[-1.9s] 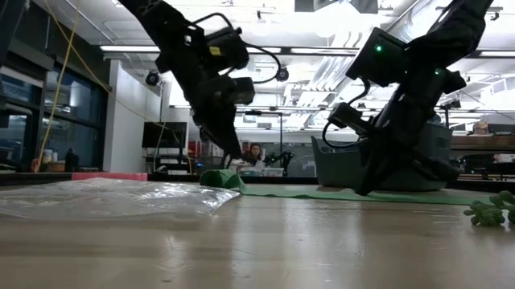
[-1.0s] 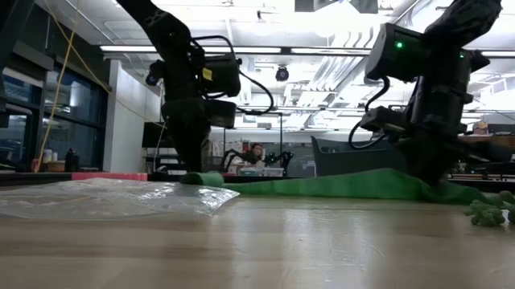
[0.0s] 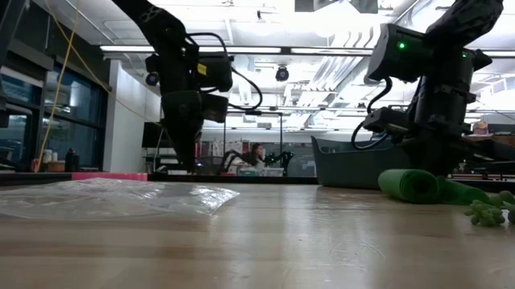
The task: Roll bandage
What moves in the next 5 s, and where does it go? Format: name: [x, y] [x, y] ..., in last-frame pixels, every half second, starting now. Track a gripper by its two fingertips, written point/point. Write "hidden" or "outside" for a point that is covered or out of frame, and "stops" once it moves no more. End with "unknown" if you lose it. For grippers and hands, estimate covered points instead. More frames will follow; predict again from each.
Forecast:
green bandage: [430, 188] [430, 188] [430, 188] [430, 188] [430, 188] [430, 188] [430, 188] [430, 188] [430, 188] [428, 188] [418, 189]
grey-green plastic basket: [382, 159] [385, 159] [388, 159] [394, 160] stops
robot's left gripper: [191, 171]/[191, 171] [206, 168]/[206, 168] [279, 122]/[279, 122] [281, 131]/[281, 131] [273, 136]/[273, 136] [314, 101]/[314, 98] [367, 164]/[387, 131] [354, 161]/[378, 129] [261, 66]/[277, 50] [212, 33]/[224, 19] [204, 26]/[214, 13]
robot's right gripper: [429, 200]/[429, 200] [439, 176]/[439, 176] outside outside outside outside outside [480, 116]/[480, 116] [401, 141]/[421, 155] [375, 167]/[409, 184] [358, 178]/[389, 191]

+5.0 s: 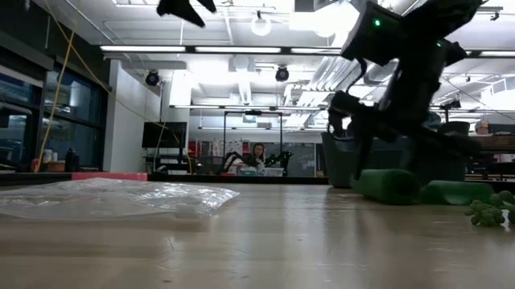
green bandage: [418, 189] [378, 184] [353, 186] [350, 187] [348, 187] [347, 187] [346, 187] [349, 188] [358, 189] [360, 189] [365, 189]
robot's left gripper: [204, 26]/[214, 13] [156, 2]/outside [151, 8]/outside [162, 18]/[174, 7] [179, 30]/[190, 19] [235, 79]/[239, 73] [245, 135]/[245, 135] [245, 135]/[245, 135] [242, 153]/[242, 153] [256, 195]/[256, 195] [274, 182]/[274, 182]
robot's right gripper: [358, 178]/[389, 191] [319, 158]/[324, 161] [275, 159]/[281, 163] [274, 157]/[293, 169] [350, 159]/[366, 163] [437, 180]/[437, 180] [443, 186]/[443, 186] [486, 197]/[486, 197] [504, 199]/[504, 199] [503, 198]/[503, 198] [497, 197]/[497, 197]

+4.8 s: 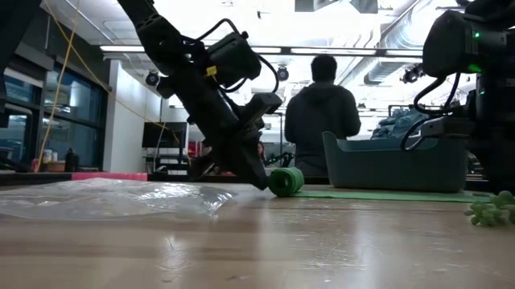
green bandage: [360, 189] [363, 189] [361, 189] [366, 189] [389, 189] [414, 188] [413, 188] [422, 187] [468, 184] [494, 184] [491, 183]
robot's left gripper: [265, 189]/[265, 189] [306, 153]/[306, 153] [288, 114]/[288, 114] [255, 194]/[255, 194] [333, 131]/[333, 131] [327, 108]/[327, 108] [345, 166]/[345, 166] [370, 191]/[370, 191] [409, 106]/[409, 106] outside [158, 0]/outside
robot's right gripper: [500, 198]/[500, 198] [483, 186]/[483, 186] [460, 153]/[460, 153] [493, 163]/[493, 163] [489, 162]/[489, 162] [504, 164]/[504, 164] [494, 145]/[494, 145] outside outside [506, 104]/[506, 104] [467, 99]/[467, 99]

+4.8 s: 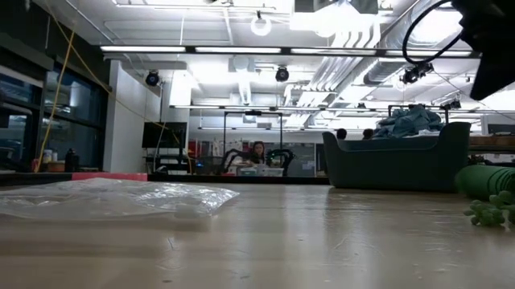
clear plastic bag: [109, 198] [109, 198] [109, 198] [97, 200] [97, 200] [97, 200] [116, 195] [145, 190] [160, 190] [167, 190] [170, 190]
robot's left gripper: outside [84, 48]/outside [112, 178]/[45, 174] [96, 184]/[31, 186] [94, 180]/[8, 192] [105, 184]/[39, 202] [107, 183]/[86, 190] [173, 117]/[173, 117] [189, 83]/[186, 80] [170, 171]/[140, 178] [162, 185]/[137, 200]
robot's right gripper: [474, 97]/[474, 97] [475, 102]/[480, 106] [476, 103]/[483, 109] [477, 103]/[483, 109] [478, 105]/[484, 110] [478, 105]/[484, 110] [478, 105]/[484, 110] [470, 89]/[476, 95] [425, 33]/[428, 43] [421, 48]/[424, 58] [425, 54]/[429, 62]

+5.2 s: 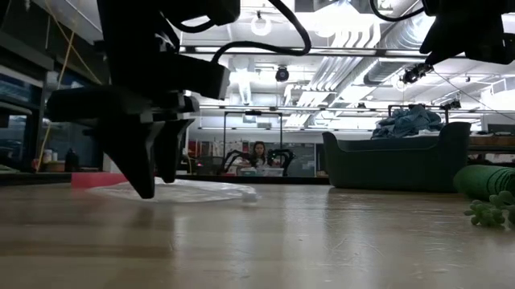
clear plastic bag: [172, 190] [197, 176] [249, 139] [301, 103] [320, 91] [317, 94] [314, 98] [304, 101] [302, 103] stops
robot's left gripper: [170, 183]/[149, 198] [172, 168]/[172, 168] [255, 48]/[255, 48] [296, 57]/[296, 57] [302, 49]/[302, 49] [294, 56]/[294, 56] [286, 65]/[286, 65] stops
robot's right gripper: [424, 54]/[428, 62] [423, 52]/[426, 61] outside/[356, 11] [308, 34]/[321, 57] [316, 56]/[332, 76] [332, 75]/[333, 76] [333, 69]/[334, 71] [392, 70]/[407, 85] [498, 132]/outside [489, 165]/outside [457, 183]/[490, 193]

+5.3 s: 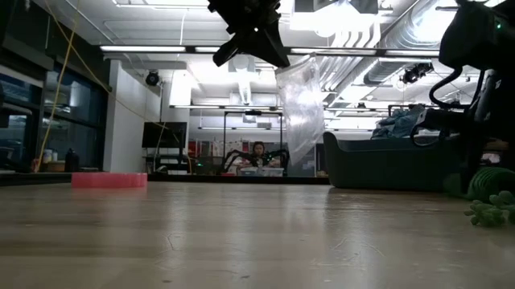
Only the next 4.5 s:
green bandage: [481, 185] [366, 40] hidden hidden hidden hidden hidden hidden [311, 18] hidden
clear plastic bag: [301, 104] [293, 128] [354, 61] [342, 46] [327, 25] [309, 0] [303, 0] [310, 2] [310, 8] [307, 2]
robot's left gripper: [287, 68]/[287, 68] [286, 83]/[286, 83] [333, 23]/[333, 23] outside outside outside outside outside outside outside
robot's right gripper: [465, 190]/[487, 196] [360, 48]/[362, 51] outside outside outside outside outside outside outside outside

